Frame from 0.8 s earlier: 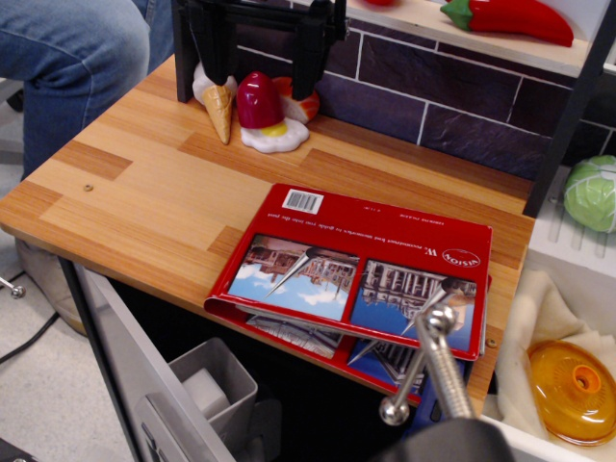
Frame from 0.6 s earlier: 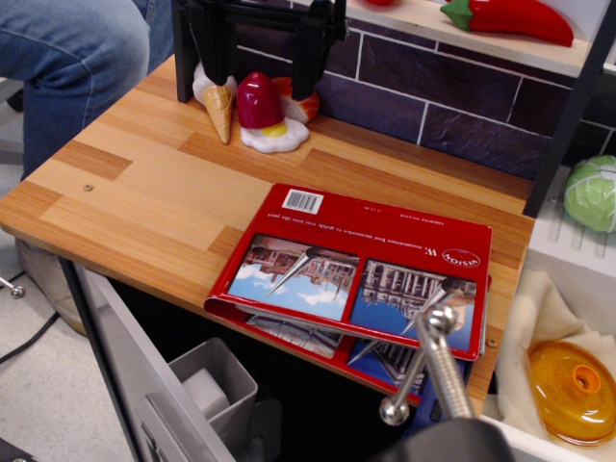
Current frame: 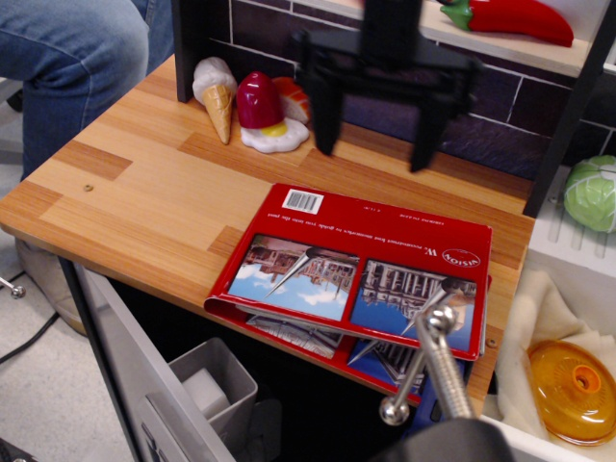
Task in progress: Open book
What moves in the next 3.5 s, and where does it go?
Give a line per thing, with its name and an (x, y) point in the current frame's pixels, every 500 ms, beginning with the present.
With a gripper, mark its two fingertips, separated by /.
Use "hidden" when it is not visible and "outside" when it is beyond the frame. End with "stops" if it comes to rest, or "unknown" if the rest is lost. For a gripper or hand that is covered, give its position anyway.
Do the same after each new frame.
red book: (358, 284) (358, 284) (358, 284) (358, 284) (357, 283) (355, 280) (335, 262) (286, 234)
black robot gripper: (325, 153)/(417, 170) (424, 219)/(510, 237) (438, 236)/(516, 255) (452, 253)/(522, 273) (437, 255)/(506, 278) (410, 235)/(481, 265) (314, 156)/(388, 194) (142, 94)/(219, 129)

